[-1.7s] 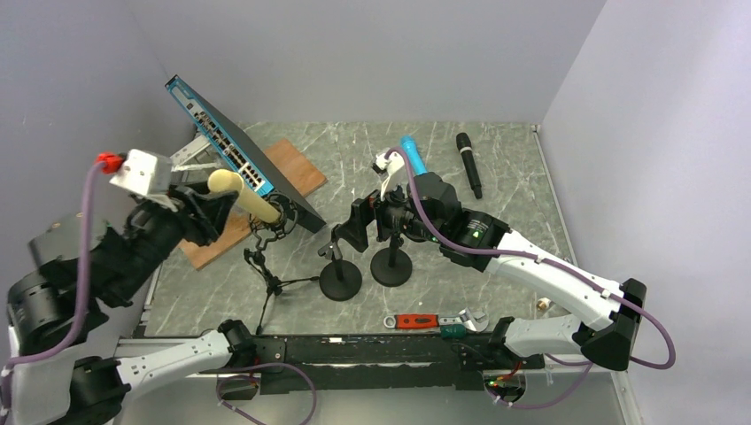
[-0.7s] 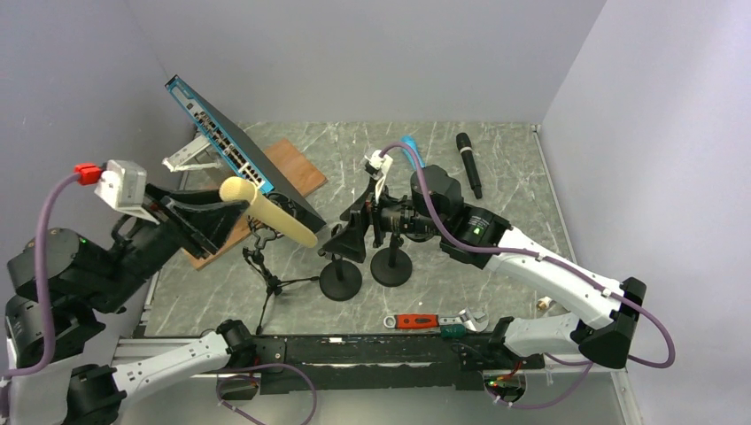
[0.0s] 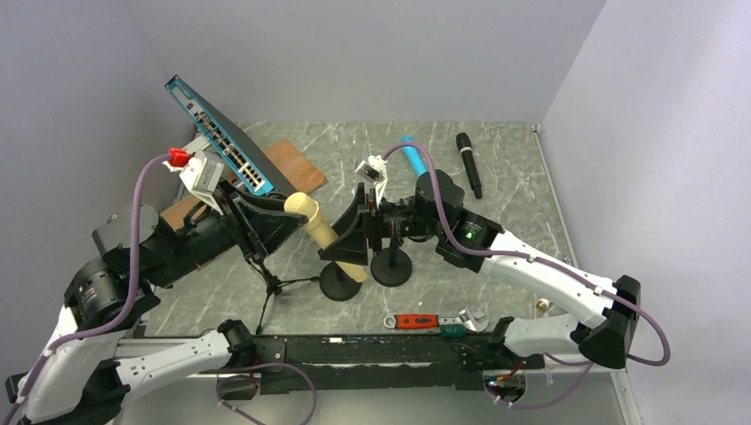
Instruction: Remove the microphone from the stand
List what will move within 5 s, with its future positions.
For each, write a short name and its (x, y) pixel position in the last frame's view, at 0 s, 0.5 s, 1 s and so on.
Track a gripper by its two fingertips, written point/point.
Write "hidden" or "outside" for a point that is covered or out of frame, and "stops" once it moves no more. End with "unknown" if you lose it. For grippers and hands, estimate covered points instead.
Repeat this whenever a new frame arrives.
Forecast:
cream yellow microphone: (324, 235) (328, 229) (377, 179) (441, 129) (461, 136) (447, 161) (441, 164) stops
robot's left gripper: (295, 206)/(305, 215) (274, 194)/(301, 217) (216, 193)/(251, 212) (220, 190)/(257, 208) (221, 192)/(259, 210) (230, 194)/(268, 212) (225, 219)/(263, 234) (225, 237)/(261, 247) (232, 246)/(268, 255) (218, 247)/(254, 253) (228, 244)/(263, 253)
robot's right gripper: (320, 254)/(322, 237) (321, 252)/(323, 241) (367, 189)/(379, 181) (461, 121)/(477, 120) (460, 143)/(471, 140) (441, 163)/(451, 160) (436, 170)/(450, 166) (434, 159)/(461, 154) (391, 151)/(424, 154) (291, 299)/(313, 293) (286, 290)/(303, 295)

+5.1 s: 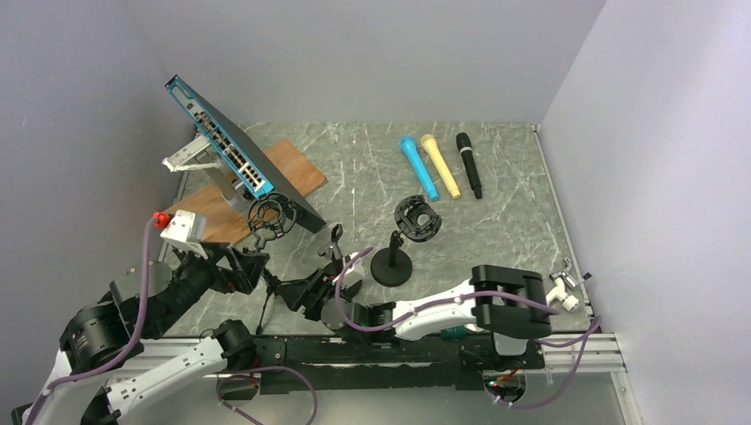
robot's left gripper: (231, 244)/(267, 253) (236, 253)/(271, 263) (233, 255)/(267, 265) (228, 253)/(264, 258) (243, 251)/(268, 254) (242, 255)/(264, 257) (230, 264)/(253, 266) (230, 262)/(258, 264) (237, 247)/(271, 253) (253, 248)/(274, 251) (256, 251)/(270, 257)
robot's right gripper: (279, 286)/(295, 292) (264, 277)/(273, 281) (263, 279)/(271, 282) (265, 281)/(270, 282) (264, 283)/(271, 282) (265, 286)/(272, 281) (271, 277)/(277, 272) (261, 295)/(284, 273) (284, 312)/(313, 282) (306, 305)/(335, 276) (309, 306)/(338, 276)

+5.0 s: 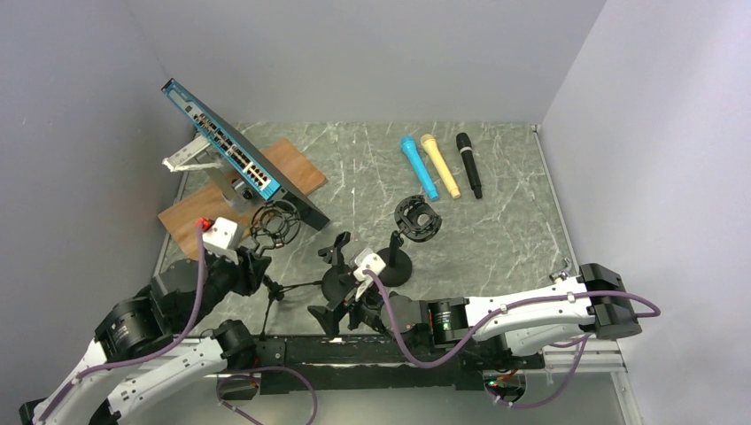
black tripod stand with shock mount: (276, 258) (283, 260) (282, 258) (280, 256) (281, 256) (284, 258) (290, 266) (287, 258) (292, 263) (287, 268) (286, 269)
robot's left gripper: (255, 251)/(270, 257) (270, 251)/(283, 259) (254, 248)/(282, 261) (241, 238)/(261, 245) (249, 235)/(279, 246) (258, 245)/(272, 252) (270, 251)/(281, 262) (268, 240)/(281, 247) (274, 248)/(287, 256) (246, 233)/(273, 245) (240, 237)/(268, 248)
robot's right gripper: (309, 306)/(338, 276) (309, 306)/(338, 276) (309, 305)/(338, 275) (309, 305)/(338, 275) (309, 306)/(338, 275) (309, 306)/(338, 275) (308, 308)/(337, 277) (308, 310)/(336, 278) (308, 310)/(336, 278) (304, 311)/(333, 279) (319, 264)/(357, 240)

